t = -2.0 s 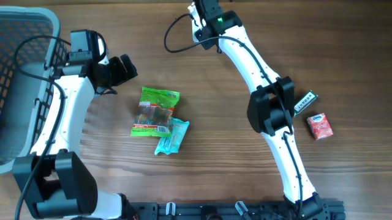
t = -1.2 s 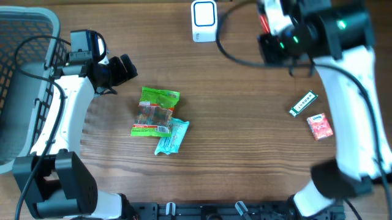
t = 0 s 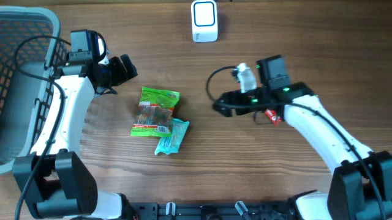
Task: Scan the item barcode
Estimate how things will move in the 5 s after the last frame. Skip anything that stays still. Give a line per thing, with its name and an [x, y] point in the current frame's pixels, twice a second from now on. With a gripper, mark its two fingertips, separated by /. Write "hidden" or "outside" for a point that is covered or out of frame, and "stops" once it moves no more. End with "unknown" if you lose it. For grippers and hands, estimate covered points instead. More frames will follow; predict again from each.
green snack bag: [156, 112] [156, 112] [156, 112] [155, 112] [153, 111] [151, 118] [149, 121] [148, 122] stops
teal wipes packet: [172, 136] [172, 136] [172, 136] [172, 136] [169, 137] [170, 139] [171, 140] [172, 141] [179, 141] [187, 141] [191, 142]
robot's left gripper: [108, 82]/[134, 68] [108, 82]/[134, 68] [151, 97]/[151, 97] [156, 115]/[156, 115] [154, 111]/[155, 111] [154, 130]/[154, 130] [153, 128]/[153, 128] [162, 140]/[162, 140] [165, 144]/[166, 144] [164, 143]/[168, 142] [171, 140]/[172, 139]
robot's right gripper: [211, 107]/[230, 102] [182, 121]/[201, 118] [189, 123]/[202, 123] [187, 120]/[198, 121] [178, 130]/[186, 132] [179, 130]/[185, 132] [179, 130]/[186, 133] [179, 130]/[186, 133] [180, 132]/[186, 134] [186, 133]/[186, 134] [196, 134]/[204, 135]

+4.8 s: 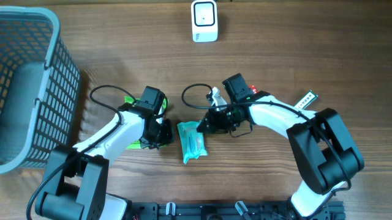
teal wipes packet: [192, 141] [190, 142] [189, 142] [199, 139] [205, 137] [204, 139] [200, 143] [213, 132] [217, 129] stops
robot's left gripper: [164, 142]/[172, 140] [180, 139]/[180, 139] [180, 139]/[180, 139] [174, 121]/[175, 120] [162, 118]/[162, 118] [190, 132]/[192, 132] [191, 132]/[195, 131] [186, 123]/[191, 122] [195, 128]/[200, 127] [198, 134]/[201, 134] [205, 119]/[209, 119]
robot's right gripper: [197, 130]/[202, 131] [191, 141]/[199, 142] [192, 138]/[198, 139] [210, 130]/[210, 130] [210, 114]/[224, 108] [203, 137]/[218, 133] [208, 142]/[208, 142] [214, 119]/[214, 119] [218, 130]/[233, 127] [224, 138]/[237, 137] [221, 137]/[232, 137]

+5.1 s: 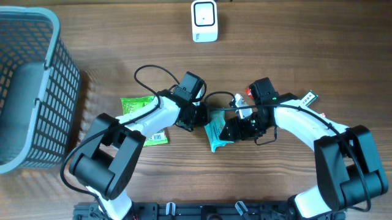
teal wipes packet: [218, 130] [216, 133] [214, 136] [215, 137] [224, 143] [222, 143] [222, 145] [221, 145] [219, 146] [219, 149] [217, 151]
robot's left gripper: [206, 121]/[209, 120] [213, 123]/[217, 123] [212, 124]/[218, 123] [214, 124]/[214, 124] [208, 140]/[208, 140] [215, 124]/[215, 124] [220, 128]/[220, 128] [219, 128]/[222, 128] [219, 128]/[223, 128] [219, 128]/[222, 127] [207, 118]/[207, 118]
robot's right gripper: [221, 137]/[231, 137] [222, 136]/[222, 136] [213, 141]/[221, 143] [213, 137]/[223, 141] [234, 138]/[245, 140] [236, 143]/[249, 144] [231, 145]/[243, 147] [226, 142]/[237, 150] [228, 140]/[234, 145] [231, 140]/[243, 147] [229, 150]/[242, 158]

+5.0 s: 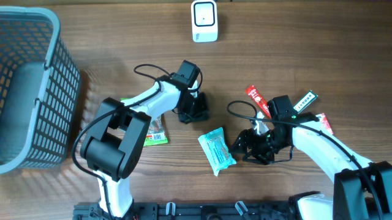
teal wipes packet: [217, 151] [217, 151] [221, 155] [220, 152] [217, 147] [211, 138] [216, 136] [221, 136] [221, 134] [224, 128] [229, 120]
robot's left gripper: [207, 118]/[207, 118] [216, 143]/[216, 143] [220, 130]/[220, 130] [210, 122]/[210, 122] [207, 121]/[210, 121] [182, 117]/[182, 117] [203, 129]/[203, 129] [205, 130]/[206, 130] [205, 130]/[206, 130] [202, 122]/[203, 122] [137, 91]/[167, 82]
robot's right gripper: [229, 150]/[242, 158] [228, 148]/[241, 156] [229, 151]/[241, 159] [226, 173]/[229, 173] [228, 160]/[228, 160] [229, 134]/[238, 134] [222, 137]/[238, 140] [224, 142]/[234, 146] [224, 133]/[234, 136] [228, 135]/[229, 135] [248, 105]/[250, 105]

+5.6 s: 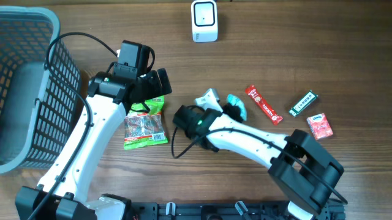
teal wipes packet: [235, 109] [232, 115] [230, 122] [229, 125] [229, 127] [228, 128] [228, 128] [230, 130] [237, 137] [246, 146] [245, 146]
robot's right gripper: [237, 111]/[238, 110] [215, 138]/[225, 129] [231, 116]/[231, 116] [227, 131]/[228, 130] [196, 132]/[212, 121] [198, 120]/[222, 112] [212, 105]/[232, 104] [206, 105]/[225, 99] [229, 129]/[250, 123] [232, 115]/[256, 113] [237, 129]/[258, 135]

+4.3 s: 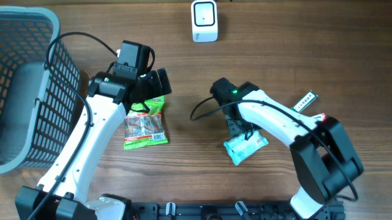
teal wipes packet: [246, 146] [246, 146] [244, 145] [237, 139] [232, 136] [227, 125] [221, 115] [218, 110] [215, 106] [212, 89] [208, 64]
robot's right gripper: [239, 130]/[256, 125] [233, 120]/[257, 124] [242, 134]/[260, 140] [225, 116]/[247, 116] [234, 133]/[239, 132] [237, 126]/[238, 126] [221, 111]/[240, 105] [211, 130]/[229, 122] [219, 125]/[223, 123] [227, 113]/[229, 113] [219, 49]/[221, 50]

